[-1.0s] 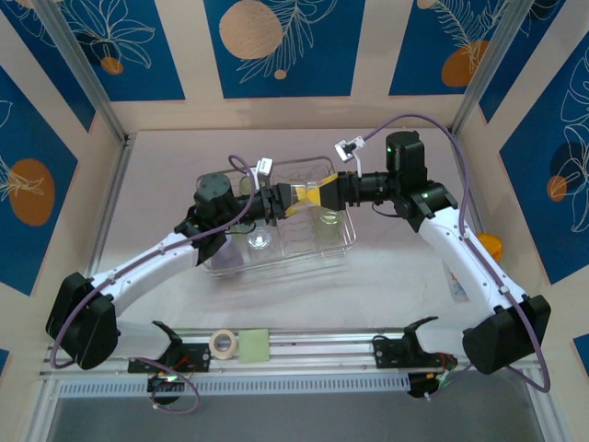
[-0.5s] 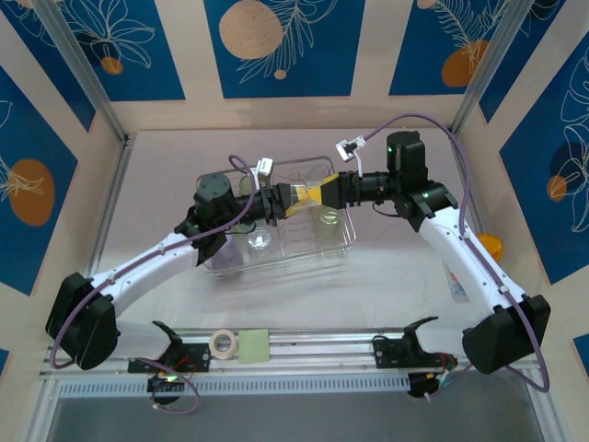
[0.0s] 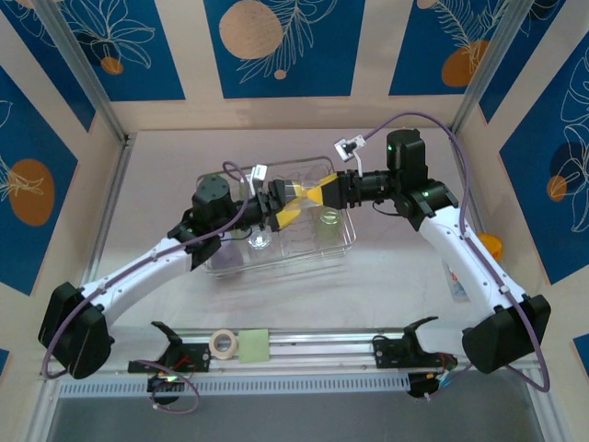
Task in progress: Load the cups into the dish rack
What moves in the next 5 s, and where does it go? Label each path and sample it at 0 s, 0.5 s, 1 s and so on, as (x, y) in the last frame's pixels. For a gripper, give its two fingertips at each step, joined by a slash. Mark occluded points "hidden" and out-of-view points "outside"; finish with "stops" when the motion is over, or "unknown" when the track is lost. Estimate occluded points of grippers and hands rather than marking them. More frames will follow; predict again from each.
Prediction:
small clear glass cup: (297, 193) (312, 197) (337, 219) (341, 224) (340, 225) (339, 228) (335, 233) (334, 236) stops
robot's left gripper: (299, 208)/(303, 192) (247, 218)/(257, 196) (181, 232)/(205, 213) (164, 242)/(194, 225) (162, 243)/(193, 226) (162, 243)/(194, 227) (162, 243)/(194, 227) (162, 244)/(194, 229) (157, 249)/(191, 235) (138, 247)/(177, 236) (115, 261)/(147, 239)
robot's right gripper: (309, 195)/(311, 190) (320, 193)/(328, 191) (338, 218)/(351, 217) (337, 222)/(350, 220) (332, 223)/(346, 220) (334, 227)/(348, 222) (329, 233)/(342, 227) (331, 238)/(343, 231) (324, 240)/(346, 229) (341, 221)/(372, 212) (381, 216)/(412, 220)

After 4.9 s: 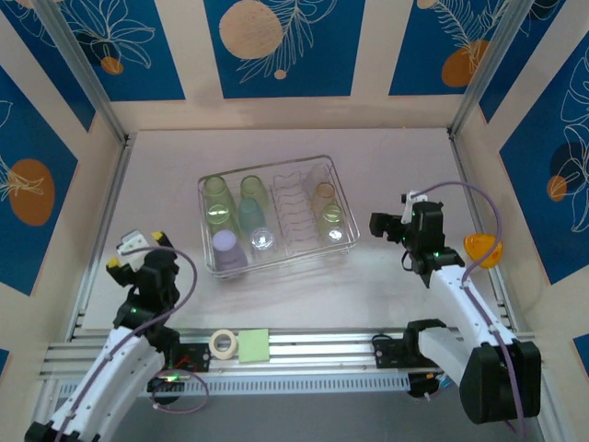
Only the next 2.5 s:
robot's left gripper: (118, 257)/(152, 237) (129, 247)/(159, 229) (147, 233)/(179, 222) (160, 223)/(191, 218) (161, 218)/(193, 214) (162, 218)/(193, 214)
robot's right gripper: (377, 216)/(409, 218) (388, 205)/(417, 211) (374, 208)/(403, 208) stops

